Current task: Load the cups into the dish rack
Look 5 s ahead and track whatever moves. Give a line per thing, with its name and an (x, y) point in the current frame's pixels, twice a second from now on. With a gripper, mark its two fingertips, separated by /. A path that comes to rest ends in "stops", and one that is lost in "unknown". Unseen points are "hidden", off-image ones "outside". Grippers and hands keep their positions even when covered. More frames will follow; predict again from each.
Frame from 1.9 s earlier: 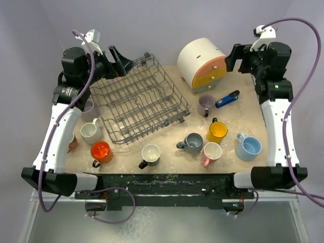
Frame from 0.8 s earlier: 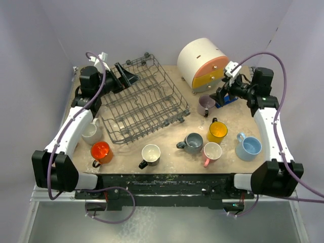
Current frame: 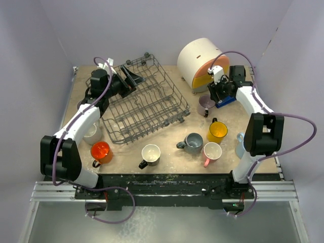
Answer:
mauve mug with black handle: (206, 105) (206, 105) (207, 103) (211, 90) (204, 69) (196, 56) (191, 49) (188, 44) (189, 42) (168, 40) (149, 39)
robot's left gripper: (136, 88)/(145, 79) (136, 88)/(145, 79) (139, 85)/(146, 77) (145, 77)/(151, 71) (153, 69)/(156, 65) (170, 66)/(170, 63) (188, 65)/(188, 62) (195, 59)/(194, 58) (197, 58)/(197, 57) (184, 56)/(184, 56) (159, 52)/(159, 52)
robot's right gripper: (211, 98)/(218, 93) (210, 100)/(212, 99) (212, 99)/(213, 98) (216, 84)/(216, 83) (210, 61)/(210, 61) (203, 48)/(203, 48) (195, 40)/(195, 40) (195, 37)/(195, 36) (195, 35)/(195, 34) (188, 47)/(193, 38) (188, 59)/(194, 47)

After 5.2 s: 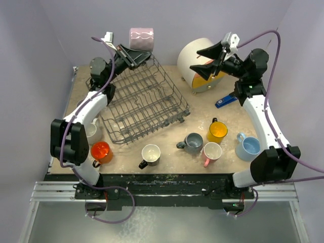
mauve mug with black handle: (142, 40) (140, 50) (140, 58) (142, 62) (146, 65) (147, 68) stops
robot's left gripper: (150, 53)/(150, 52) (145, 63)/(146, 63) (139, 70)/(140, 69) (143, 76)/(144, 76) (144, 74)/(146, 74) (144, 77)/(146, 77) (140, 73)/(150, 73) (137, 65)/(149, 65) (136, 74)/(136, 74) (140, 77)/(140, 77) (155, 73)/(155, 73)
robot's right gripper: (190, 66)/(196, 52) (194, 83)/(203, 69) (201, 89)/(211, 77) (201, 91)/(211, 80) (202, 91)/(212, 80) (202, 90)/(212, 80) (202, 92)/(212, 81) (201, 95)/(210, 82) stops

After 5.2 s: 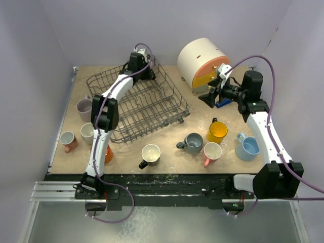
yellow mug with black handle: (217, 132) (217, 132) (217, 132) (217, 132) (217, 132) (215, 131) (214, 127) (213, 118) (207, 104) (200, 84) (196, 63)
robot's left gripper: (152, 76)/(153, 76) (135, 68)/(144, 69) (123, 81)/(138, 81) (126, 85)/(140, 84) (126, 85)/(140, 84) (126, 87)/(140, 86) (126, 88)/(140, 86) (126, 88)/(140, 86) (127, 78)/(140, 77) (133, 65)/(143, 65) (141, 65)/(145, 61)
robot's right gripper: (199, 96)/(207, 84) (197, 111)/(201, 92) (201, 124)/(201, 106) (214, 125)/(208, 111) (211, 129)/(205, 120) (208, 128)/(206, 125) (208, 122)/(207, 121) (212, 110)/(212, 109) (210, 96)/(210, 95) (204, 77)/(205, 76) (202, 59)/(203, 59)

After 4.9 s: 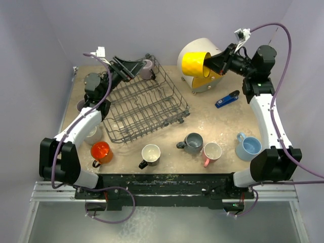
yellow mug with black handle: (196, 65) (192, 57) (186, 53) (180, 55) (178, 55) (177, 54) (176, 55) (169, 54) (160, 53) (154, 54) (148, 57)
robot's left gripper: (140, 64)/(145, 62) (150, 67)/(151, 63) (167, 71)/(166, 70) (177, 71)/(176, 72) (184, 69)/(183, 70) (184, 67)/(184, 67) (183, 67)/(182, 67) (175, 68)/(175, 69) (167, 65)/(167, 66) (159, 66)/(159, 66) (150, 70)/(151, 70)
robot's right gripper: (203, 60)/(203, 60) (198, 54)/(198, 54) (190, 55)/(190, 55) (183, 57)/(184, 57) (181, 58)/(181, 59) (180, 58)/(181, 58) (179, 57)/(180, 60) (178, 63)/(181, 63) (184, 74)/(186, 65) (188, 82)/(193, 67) (192, 83)/(198, 68)

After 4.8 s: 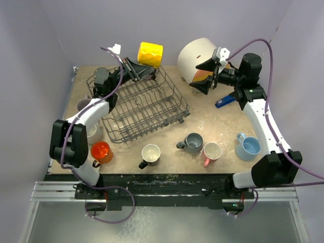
yellow mug with black handle: (150, 55) (144, 59) (138, 67) (134, 69) (133, 72) stops
robot's left gripper: (153, 68)/(154, 68) (145, 71)/(146, 71) (138, 77)/(139, 77) (133, 78)/(134, 78) (131, 80)/(133, 80) (131, 83)/(133, 83) (130, 83)/(132, 83) (132, 81)/(135, 81) (133, 81)/(140, 79) (129, 80)/(138, 78) (127, 80)/(127, 80)
robot's right gripper: (190, 83)/(196, 67) (193, 86)/(200, 70) (193, 88)/(201, 73) (196, 90)/(205, 76) stops

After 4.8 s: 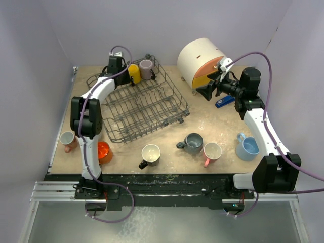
robot's left gripper: (130, 80)/(130, 80) (129, 83)/(129, 83) (141, 78)/(141, 78) (145, 79)/(145, 79) (142, 77)/(142, 77) (134, 73)/(134, 73) (124, 77)/(127, 77) (113, 80)/(130, 79) (110, 84)/(127, 82) (104, 93)/(121, 90) (102, 96)/(120, 93)
robot's right gripper: (197, 88)/(207, 76) (197, 89)/(207, 76) (196, 89)/(206, 77) (196, 90)/(205, 78) (196, 92)/(206, 78) (197, 95)/(205, 80) (195, 101)/(200, 84) (190, 117)/(188, 98) (183, 141)/(173, 128) (178, 148)/(170, 137) (180, 150)/(177, 141)

